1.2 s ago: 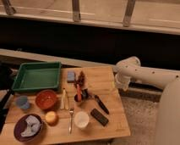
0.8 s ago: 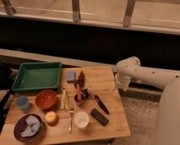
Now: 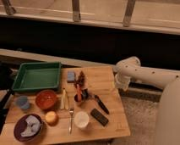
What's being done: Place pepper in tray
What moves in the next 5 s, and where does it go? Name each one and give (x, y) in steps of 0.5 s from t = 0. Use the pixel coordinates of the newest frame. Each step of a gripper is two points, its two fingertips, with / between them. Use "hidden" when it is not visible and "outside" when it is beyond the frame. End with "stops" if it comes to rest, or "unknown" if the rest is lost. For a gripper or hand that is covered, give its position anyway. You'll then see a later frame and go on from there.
robot's right gripper: (112, 90)/(126, 88) (112, 90)/(126, 88) (112, 90)/(126, 89) (104, 87)/(117, 82) (92, 84)/(105, 77) (80, 90)/(92, 82) (77, 92)/(89, 84) (75, 92)/(87, 84) (75, 89)/(87, 82) (75, 91)/(87, 84) (77, 89)/(81, 87)

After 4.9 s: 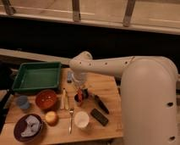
red pepper: (80, 93) (79, 92) (75, 82) (63, 72) (60, 70) (59, 69) (54, 66) (48, 67) (42, 70) (40, 71) (40, 71)
robot's right gripper: (77, 89)/(82, 87) (77, 87)/(78, 86) (72, 76)/(73, 75) (61, 65)/(62, 64) (58, 63)/(59, 62) (57, 62)/(58, 62) (53, 59)/(54, 59) (46, 61)/(47, 60) (40, 64)/(41, 63) (39, 64)/(40, 63) (38, 64)/(41, 63)

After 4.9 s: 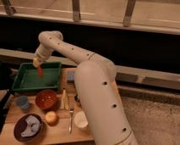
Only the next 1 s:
robot's right gripper: (39, 64)/(40, 63) (35, 67)/(43, 60) (33, 68)/(46, 59)

